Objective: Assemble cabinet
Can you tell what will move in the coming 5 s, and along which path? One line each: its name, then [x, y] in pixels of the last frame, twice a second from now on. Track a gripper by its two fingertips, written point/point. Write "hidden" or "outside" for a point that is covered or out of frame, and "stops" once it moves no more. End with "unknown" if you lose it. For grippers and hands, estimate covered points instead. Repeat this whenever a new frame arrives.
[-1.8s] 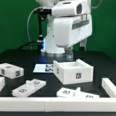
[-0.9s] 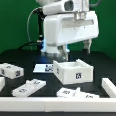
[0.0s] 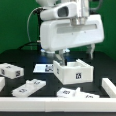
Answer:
white cabinet door with handle: [78, 95] [78, 95] [78, 95] [78, 95] [78, 95] [78, 94] [77, 90] [68, 76] [60, 71] [52, 67] [44, 64]
gripper: [66, 66]/[88, 61] [65, 71]/[92, 67] [65, 81]/[91, 81] [63, 85]/[85, 88] [67, 90]/[89, 93] [72, 91]/[84, 92] [78, 87]/[80, 87] [68, 73]/[70, 73] [56, 65]/[57, 65] [53, 62]/[54, 62] [40, 59]/[40, 59]

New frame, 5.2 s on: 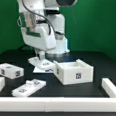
white cabinet door with handle: [42, 64] [37, 67] [36, 69] [36, 72] [37, 73] stops
white cabinet body: [73, 72] [73, 72] [73, 72] [73, 72] [73, 72] [73, 72] [73, 72] [73, 72] [73, 72] [73, 72] [75, 76]
gripper: [40, 59]/[41, 59] [36, 62]/[36, 63] [34, 65]/[35, 65] [35, 67]/[36, 68] [41, 56]/[44, 57] [60, 54]/[68, 58] [67, 59]/[76, 64] [71, 69]/[81, 77] [74, 71]/[78, 74] [74, 72]/[75, 73] [74, 76]/[75, 77]

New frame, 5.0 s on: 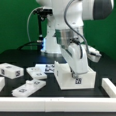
white cabinet body: [75, 76] [86, 81] [88, 84] [91, 87] [92, 89] [93, 89] stops
gripper: [74, 76]/[75, 77] [86, 81]/[86, 82] [87, 83]/[88, 84] [89, 88]/[90, 89] [91, 91]/[91, 92] [91, 91]/[92, 92] [78, 71]/[85, 77] [78, 72]/[86, 79] [65, 75]/[83, 78] [44, 75]/[71, 76] [29, 78]/[57, 77]

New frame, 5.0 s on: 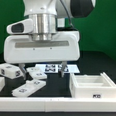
white cabinet door with handle: [29, 88] [29, 88] [29, 88] [29, 88] [29, 88] [27, 89] [24, 89] [31, 77] [38, 69] [51, 66] [66, 63]
gripper: [29, 78]/[57, 77] [24, 82]/[50, 78] [22, 84]/[45, 78] [17, 87]/[35, 79] [13, 90]/[31, 83] [19, 88]/[25, 85] [21, 85]/[22, 85] [30, 72]/[32, 71] [34, 67]/[36, 67] [54, 62]/[55, 62] [64, 60]/[65, 60]

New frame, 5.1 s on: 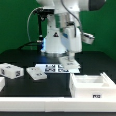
white cabinet door with handle: [69, 63] [78, 63] [86, 64] [88, 64] [91, 64] [93, 62] [94, 63] [93, 65] [92, 66] [92, 67] [91, 68]
gripper: [70, 60]/[70, 60] [79, 60]/[79, 60] [87, 61]/[88, 61] [89, 61]/[89, 61] [94, 61]/[95, 62] [97, 62]/[98, 62] [98, 61]/[99, 61] [95, 62]/[96, 62] [94, 63]/[95, 63] [91, 64]/[92, 64] [93, 65]/[94, 66]

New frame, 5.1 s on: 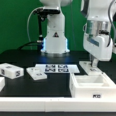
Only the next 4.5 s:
white cabinet door with handle: [91, 68] [90, 68] [92, 70] [93, 72] [98, 76] [101, 80] [101, 81] stops
gripper: [93, 65]/[94, 66] [93, 65]/[93, 66] [95, 68]/[96, 68] [95, 68]/[96, 69] [99, 73]/[100, 73] [104, 77]/[104, 78] [104, 78]/[105, 78] [97, 61]/[104, 65] [95, 63]/[104, 68] [70, 56]/[80, 59]

